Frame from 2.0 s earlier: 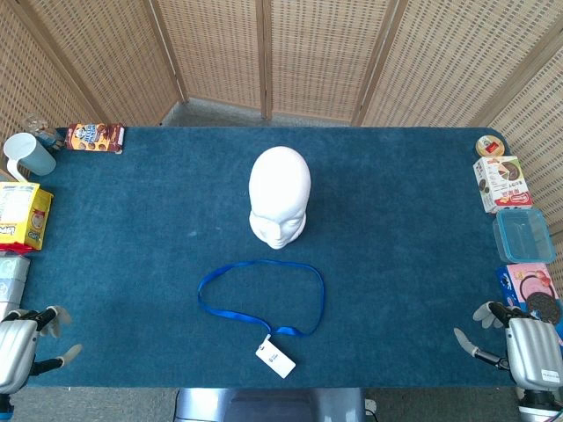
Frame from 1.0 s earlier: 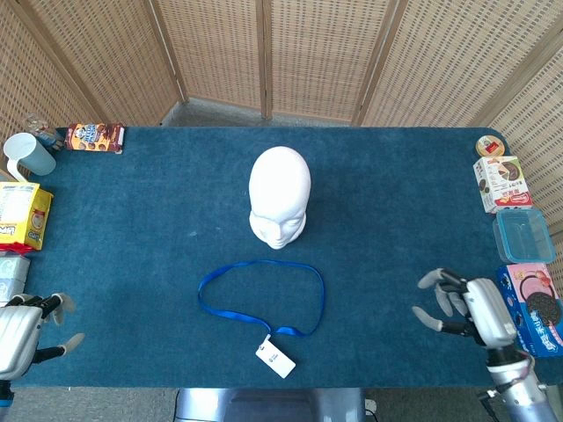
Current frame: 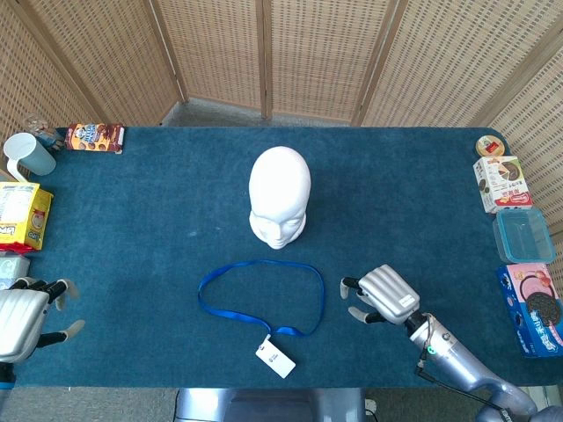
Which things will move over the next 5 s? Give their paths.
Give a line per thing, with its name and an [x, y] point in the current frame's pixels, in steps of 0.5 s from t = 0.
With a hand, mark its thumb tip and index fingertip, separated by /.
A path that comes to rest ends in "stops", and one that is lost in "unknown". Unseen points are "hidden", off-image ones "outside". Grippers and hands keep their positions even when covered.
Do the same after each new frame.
right robot hand: [349, 309]/[344, 297] [333, 300]/[323, 286] [318, 295]/[305, 281] [321, 300]/[305, 287] [321, 300]/[305, 289] [320, 299]/[304, 289] [321, 298]/[306, 288] [322, 299]/[308, 289] [321, 299]/[308, 290] [319, 297]/[307, 290] [317, 296]/[308, 289]

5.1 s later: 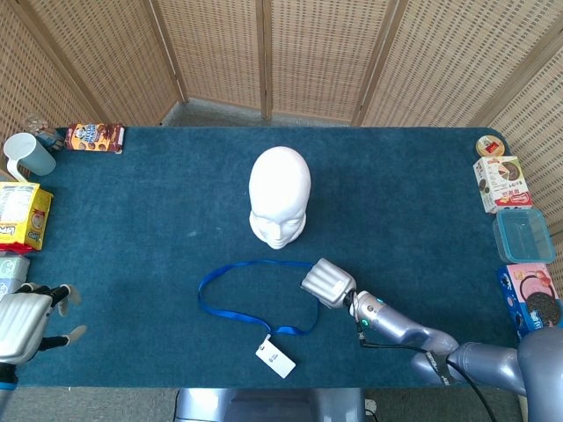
left robot hand: [85, 327]/[78, 302] [86, 326]/[80, 302] [87, 326]/[80, 302] [98, 323]/[96, 299] [135, 311]/[144, 288] [171, 300]/[186, 283] [181, 302]/[196, 288] [193, 303]/[206, 293] [200, 302]/[213, 292] [203, 300]/[215, 290] [205, 298]/[217, 289]
right robot hand: [317, 295]/[308, 289] [315, 294]/[308, 288] [315, 294]/[309, 288] [316, 293]/[309, 286] [318, 290]/[311, 282] [319, 289]/[312, 281] stops

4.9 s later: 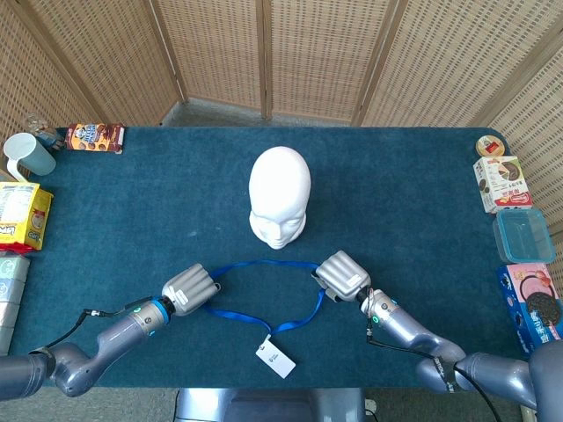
blue lanyard with white badge: [264, 313] [264, 313] [264, 313] [264, 312] [265, 305] [267, 258] [267, 239] [267, 217] [266, 203] [266, 189] [266, 181]
left robot hand: [205, 298]/[218, 288] [205, 295]/[213, 289] [204, 295]/[211, 289] [199, 293]/[208, 284] [190, 275]/[201, 265] [181, 251]/[190, 239] [177, 228]/[182, 216] [179, 207]/[185, 193] [177, 190]/[182, 177] [184, 171]/[187, 156] [188, 159]/[192, 146]
right robot hand: [323, 288]/[316, 280] [322, 288]/[315, 280] [322, 288]/[316, 280] [319, 286]/[313, 277] [327, 274]/[323, 266] [344, 251]/[342, 244] [349, 226]/[348, 218] [347, 203]/[347, 195] [345, 182]/[345, 174] [334, 156]/[335, 149] [330, 145]/[330, 138]

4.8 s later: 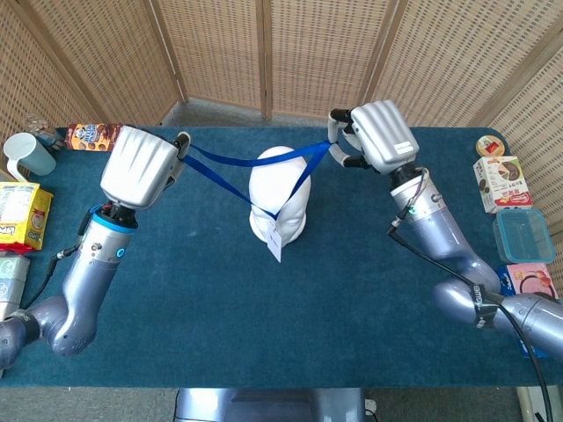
blue lanyard with white badge: [265, 181] [267, 180] [271, 187] [274, 190] [278, 198] [298, 203] [311, 212] [312, 221] stops
left robot hand: [184, 161]/[187, 147] [193, 157]/[200, 144] [201, 167]/[209, 154] [205, 176]/[213, 162] [203, 186]/[213, 166] [201, 192]/[213, 166] [202, 194]/[210, 165] [195, 202]/[188, 172] [169, 226]/[144, 202] [120, 270]/[94, 255] [82, 317]/[58, 306]
right robot hand: [331, 147]/[332, 140] [329, 142]/[329, 135] [329, 153]/[329, 147] [332, 162]/[332, 156] [336, 164]/[337, 158] [343, 165]/[343, 159] [335, 165]/[343, 157] [336, 166]/[350, 155] [369, 183]/[381, 171] [414, 228]/[425, 216] [445, 278]/[460, 266]

